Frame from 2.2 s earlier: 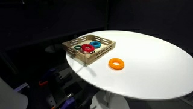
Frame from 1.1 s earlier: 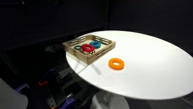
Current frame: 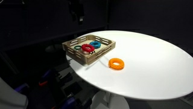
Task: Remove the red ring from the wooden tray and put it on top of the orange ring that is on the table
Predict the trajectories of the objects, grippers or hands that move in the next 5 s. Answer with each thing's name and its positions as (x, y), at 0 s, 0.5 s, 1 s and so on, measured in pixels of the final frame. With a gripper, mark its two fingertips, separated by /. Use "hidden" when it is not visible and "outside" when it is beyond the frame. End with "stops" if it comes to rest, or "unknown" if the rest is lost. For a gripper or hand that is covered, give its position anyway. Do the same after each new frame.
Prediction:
red ring: (88, 48) (88, 48) (88, 48) (88, 48) (88, 48) (88, 48) (89, 48) (91, 47) (91, 47) (92, 47) (94, 45)
black robot gripper: (74, 21)/(81, 24) (75, 27)/(82, 31) (76, 30)/(83, 35) (78, 35)/(84, 39) (79, 39)/(85, 43) (80, 43)/(86, 47) (82, 42)/(88, 47) (84, 42)/(91, 47) (86, 42)/(92, 47) (88, 43)/(91, 46) (91, 42)/(93, 44)

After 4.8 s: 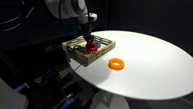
red ring: (92, 47) (97, 42) (106, 38) (117, 39) (122, 45) (119, 53) (118, 56) (118, 58) (118, 60) stops
black robot gripper: (89, 43)/(91, 45) (94, 39)/(97, 41) (103, 36)/(105, 38) (113, 37)/(116, 39) (117, 43)/(120, 45) (115, 50)/(118, 52) (113, 54)/(116, 56) (112, 50)/(117, 52) (111, 45)/(118, 48) (106, 37)/(115, 40) (99, 25)/(109, 29)

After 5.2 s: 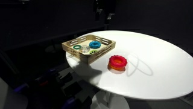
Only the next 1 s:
black robot gripper: (97, 21)/(107, 25) (97, 5)/(109, 7) outside

